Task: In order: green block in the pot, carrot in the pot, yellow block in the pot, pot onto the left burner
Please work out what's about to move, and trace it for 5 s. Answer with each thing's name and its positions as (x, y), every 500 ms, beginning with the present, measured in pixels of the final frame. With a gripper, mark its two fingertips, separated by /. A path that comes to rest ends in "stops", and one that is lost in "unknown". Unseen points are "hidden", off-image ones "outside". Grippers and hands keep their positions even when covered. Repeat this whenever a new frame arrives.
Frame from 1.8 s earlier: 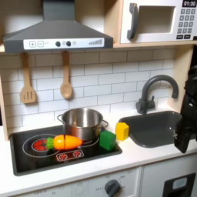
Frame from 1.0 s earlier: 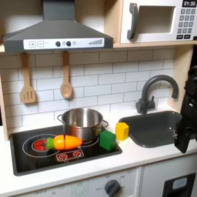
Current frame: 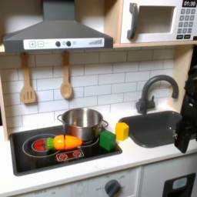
gripper: (181, 148)/outside (181, 148)/outside (181, 148)/outside (164, 137)/(181, 131) (144, 130)/(160, 125) (120, 137)/(135, 131) (101, 139)/(116, 133) (95, 135)/(109, 130) (97, 133)/(111, 128) (97, 134)/(112, 129) (99, 138)/(113, 133)

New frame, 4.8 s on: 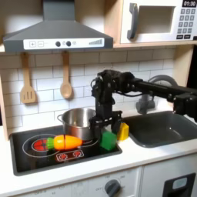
green block: (108, 141) (108, 141) (107, 139) (106, 136) (103, 129) (96, 115) (94, 110) (93, 114) (89, 120) (85, 118) (84, 117)
gripper: (99, 138)/(113, 133) (102, 139)/(113, 135) (105, 139)/(112, 136) (105, 136)/(112, 133) (99, 127)/(106, 124) (92, 111)/(99, 108) (89, 106)/(97, 104) (89, 111)/(96, 108) (84, 116)/(91, 113) (81, 114)/(88, 112) (80, 113)/(87, 111)

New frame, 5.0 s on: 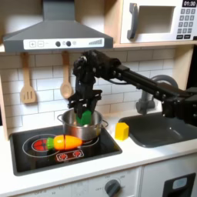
green block: (84, 117) (77, 122) (76, 123) (76, 123) (76, 123) hidden hidden (76, 123) stops
gripper: (80, 113)/(87, 111) (79, 113)/(92, 108) (82, 111)/(95, 104) (81, 120)/(92, 111) (78, 128)/(86, 117) (73, 136)/(80, 125) (65, 141)/(72, 130) (60, 142)/(67, 130) (54, 144)/(60, 133) (51, 144)/(56, 133) (51, 142)/(56, 131)

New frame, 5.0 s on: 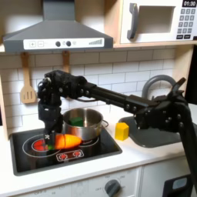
orange toy carrot: (63, 142) (64, 143) (65, 143) (65, 138) (65, 132) (66, 125) (73, 113) (79, 112) (86, 111) (87, 115) (86, 118)
gripper: (51, 142)/(56, 131) (55, 151)/(59, 140) (60, 150)/(62, 143) (63, 146)/(64, 138) (58, 144)/(60, 136) (60, 130)/(65, 122) (65, 118)/(72, 113) (74, 117)/(81, 112) (79, 114)/(86, 110) (79, 115)/(87, 111) (82, 120)/(93, 114)

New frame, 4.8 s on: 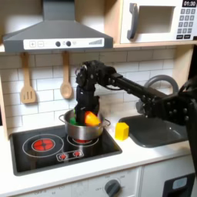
orange toy carrot: (87, 118) (85, 120) (83, 122) (83, 123) (83, 124) stops
gripper: (80, 122)/(91, 115) (88, 117)/(98, 111) (98, 118)/(109, 112) (108, 122)/(118, 116) (114, 126)/(124, 120) (116, 131)/(127, 125) (117, 133)/(127, 126) (118, 133)/(128, 126) (116, 136)/(126, 129) (115, 137)/(125, 130) (116, 140)/(126, 133)

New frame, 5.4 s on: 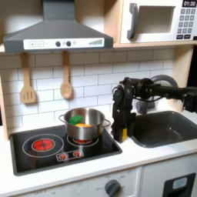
yellow block: (121, 133) (121, 125) (115, 115) (101, 115) (87, 119) (83, 115) (85, 111) (87, 115) (89, 122) stops
gripper: (118, 138)/(125, 134) (121, 132)/(127, 127) (112, 120)/(118, 115) (96, 118)/(103, 112) (84, 126)/(91, 119) (80, 123)/(87, 117) (82, 115)/(89, 110) (85, 116)/(94, 110) (89, 120)/(100, 113) (88, 118)/(99, 110) (87, 121)/(98, 113)

